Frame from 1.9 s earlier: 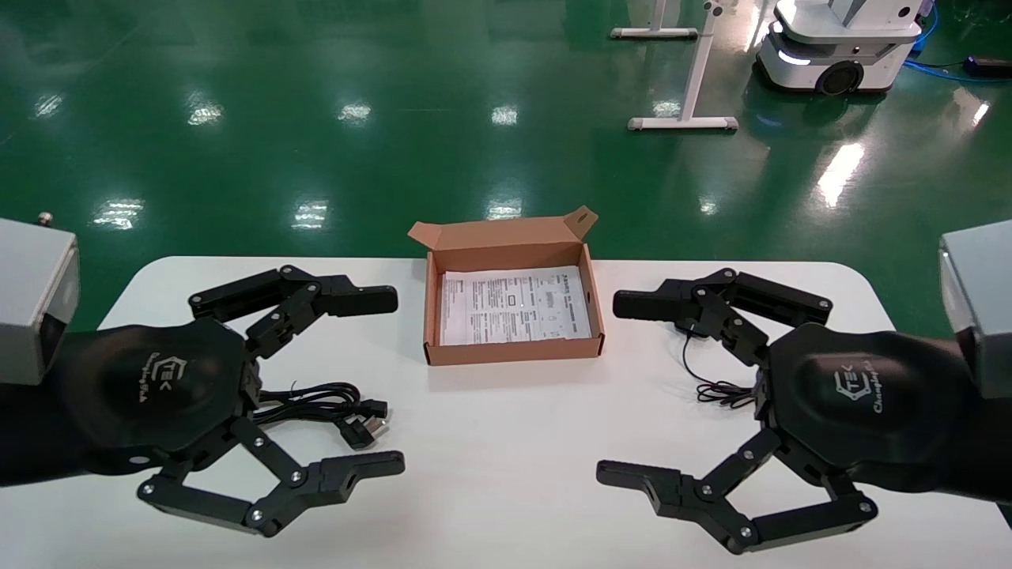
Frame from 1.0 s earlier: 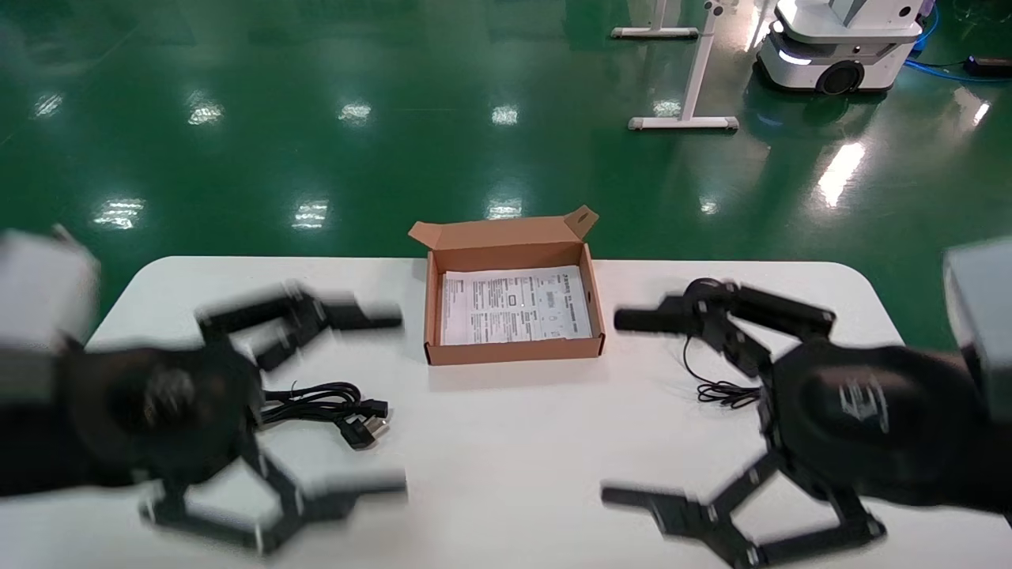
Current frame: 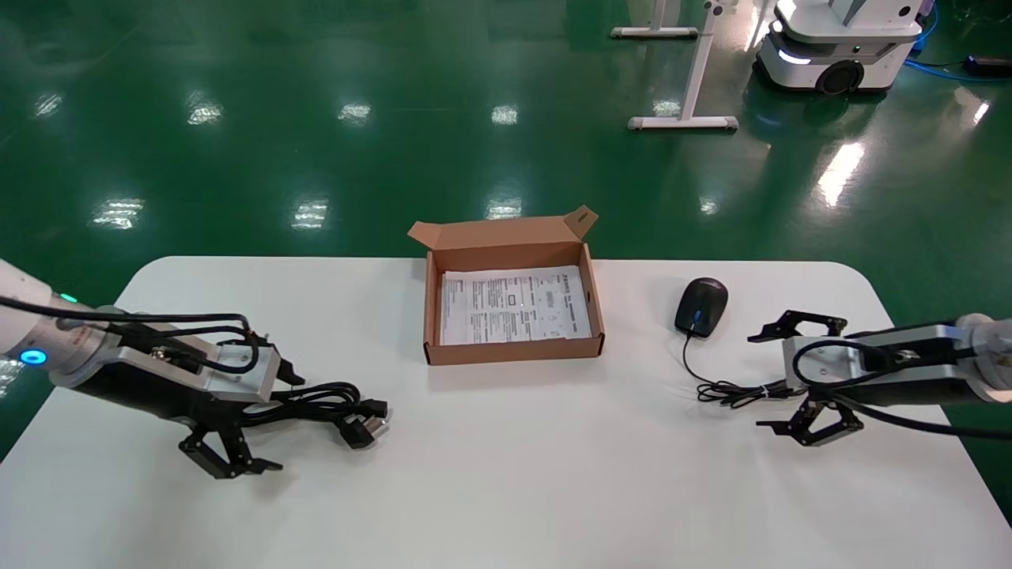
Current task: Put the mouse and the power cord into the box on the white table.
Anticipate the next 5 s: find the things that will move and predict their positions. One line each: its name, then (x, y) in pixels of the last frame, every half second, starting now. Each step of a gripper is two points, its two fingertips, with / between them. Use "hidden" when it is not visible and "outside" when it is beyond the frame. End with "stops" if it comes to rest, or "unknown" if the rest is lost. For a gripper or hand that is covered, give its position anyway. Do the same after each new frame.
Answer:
black wired mouse: (701, 307) (700, 305) (699, 304) (696, 299) (692, 291) (640, 278) (554, 262) (507, 269) (508, 279) stops
black bundled power cord: (318, 411) (318, 411) (318, 411) (318, 412) (318, 413) (322, 322) (329, 169) (326, 92) (308, 127) (320, 163) (432, 225)
robot's left gripper: (280, 457)/(301, 390) (281, 440)/(299, 377) (287, 436)/(303, 379) (294, 426)/(305, 389) (300, 414)/(304, 401) (294, 378)/(296, 372) (292, 180)/(291, 173) (303, 105)/(302, 98) (284, 128)/(283, 120) (296, 163)/(296, 157) (422, 222)/(422, 216)
robot's right gripper: (770, 413)/(763, 347) (773, 402)/(766, 340) (770, 398)/(764, 341) (764, 388)/(760, 352) (760, 376)/(759, 363) (752, 338)/(752, 332) (680, 171)/(681, 165) (569, 216)/(569, 210) (538, 262)/(537, 257) (544, 246)/(543, 237) (677, 179)/(680, 151)

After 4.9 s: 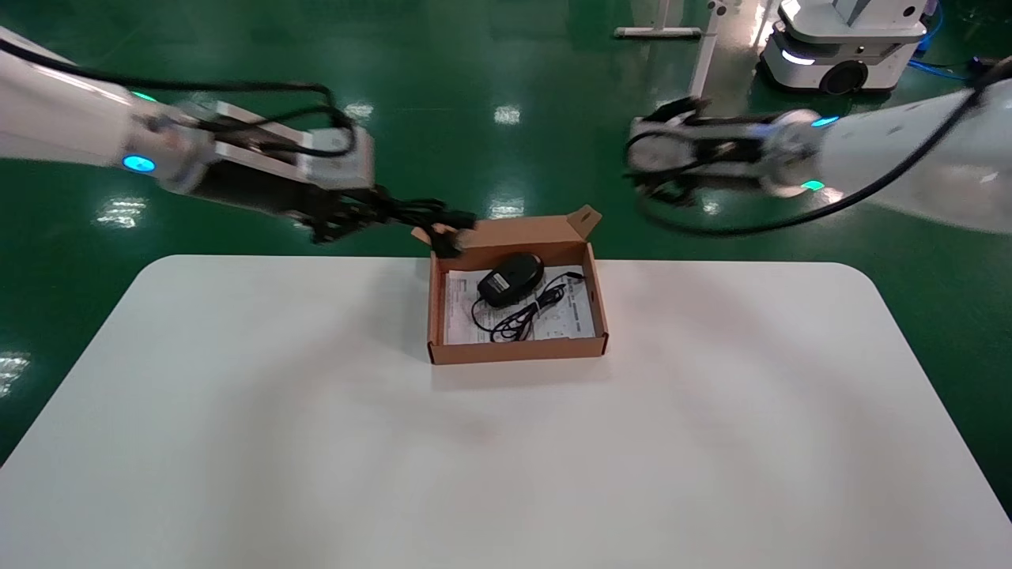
black bundled power cord: (413, 218) (511, 254) (528, 284) (511, 299) stops
robot's left gripper: (392, 210)/(393, 204) (486, 245)/(487, 239) (509, 271)/(510, 265) (517, 285)/(516, 270) (522, 305)/(513, 265) (497, 319)/(477, 253) (441, 359)/(424, 266) (378, 450)/(378, 319) stops
robot's right gripper: (639, 188)/(641, 165) (773, 213)/(783, 161) (797, 231)/(812, 164) (774, 231)/(793, 162) (715, 234)/(742, 165) (672, 256)/(702, 182) (643, 320)/(667, 230) (631, 454)/(638, 323) (631, 466)/(636, 331) (631, 455)/(638, 324) (631, 451)/(638, 322)

